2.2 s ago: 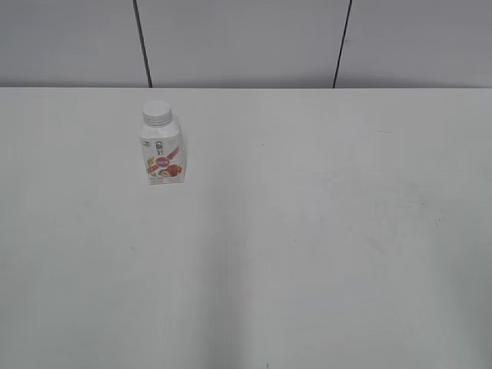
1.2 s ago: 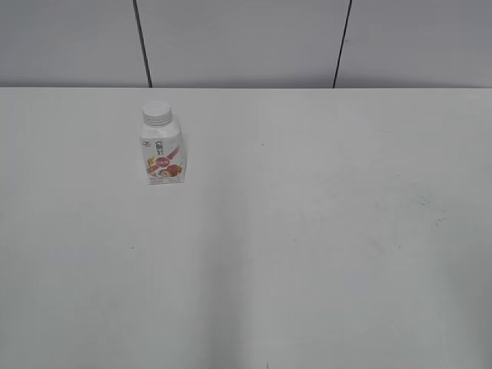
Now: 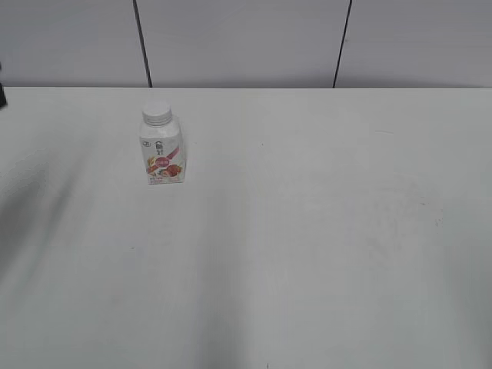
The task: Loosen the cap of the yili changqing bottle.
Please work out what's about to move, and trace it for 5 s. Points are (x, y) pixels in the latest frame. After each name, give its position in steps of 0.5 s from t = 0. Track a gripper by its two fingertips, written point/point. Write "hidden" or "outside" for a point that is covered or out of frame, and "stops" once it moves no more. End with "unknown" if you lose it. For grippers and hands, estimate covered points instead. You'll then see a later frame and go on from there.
white yogurt bottle: (162, 146) (162, 146) (162, 146) (162, 146) (163, 145) (167, 146) (211, 168) (239, 189) (249, 203) stops
white bottle cap: (157, 111) (157, 111) (157, 111) (157, 111) (157, 111) (162, 111) (209, 130) (238, 151) (248, 166) stops
robot's left gripper: outside (50, 115)/(71, 127) (93, 126)/(110, 152) (146, 136)/(153, 160) (169, 145)/(173, 165) (173, 151)/(176, 165) (219, 161)/(220, 178) (258, 196)/(259, 216) (258, 207)/(259, 226) stops

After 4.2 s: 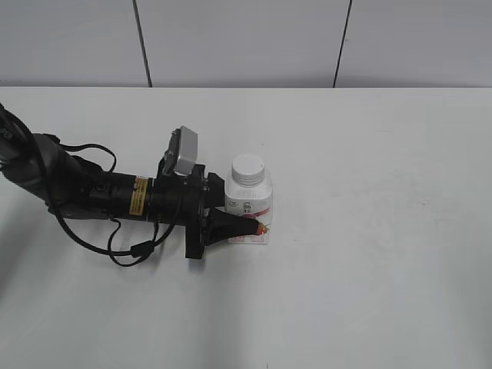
robot's right gripper: outside outside outside outside (459, 80)/outside (306, 90)/(353, 109) (223, 129)/(268, 143) (219, 143)/(264, 153) (219, 160)/(263, 169) (228, 167)/(261, 173) (229, 169)/(260, 172)

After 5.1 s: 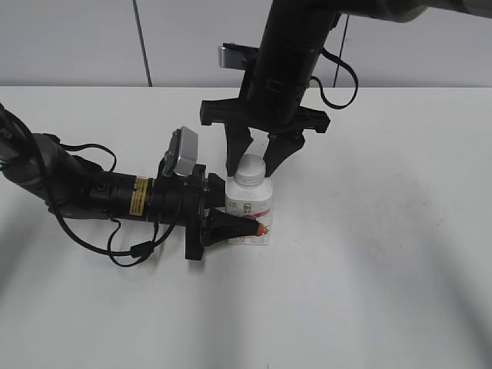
white bottle cap: (250, 168) (251, 168) (251, 168) (254, 165) (258, 158) (262, 151) (270, 140) (304, 134) (378, 172) (449, 208) (448, 209)
robot's right gripper: (230, 171)/(260, 171) (236, 178)/(253, 164) (242, 181)/(250, 162) (256, 180)/(254, 159) (257, 179)/(253, 157) (257, 174)/(254, 152) (264, 156)/(263, 134) (280, 130)/(295, 112) (356, 144)/(379, 141) (430, 209)/(456, 211) (432, 208)/(457, 210)

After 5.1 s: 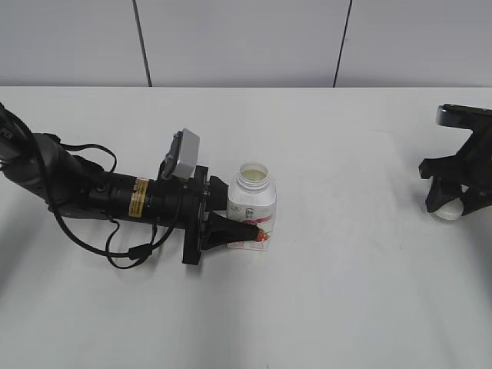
robot's left gripper: (259, 213)/(259, 233) (259, 213)/(259, 233) (259, 207)/(259, 242) (262, 180)/(259, 218) (263, 107)/(263, 146) outside/(143, 10) (17, 74)/(68, 77) outside outside stops
robot's right gripper: (431, 209)/(458, 211) (426, 208)/(462, 211) (424, 207)/(460, 211) (427, 198)/(464, 202) (442, 161)/(481, 166) (458, 132)/outside (490, 144)/outside outside outside outside outside

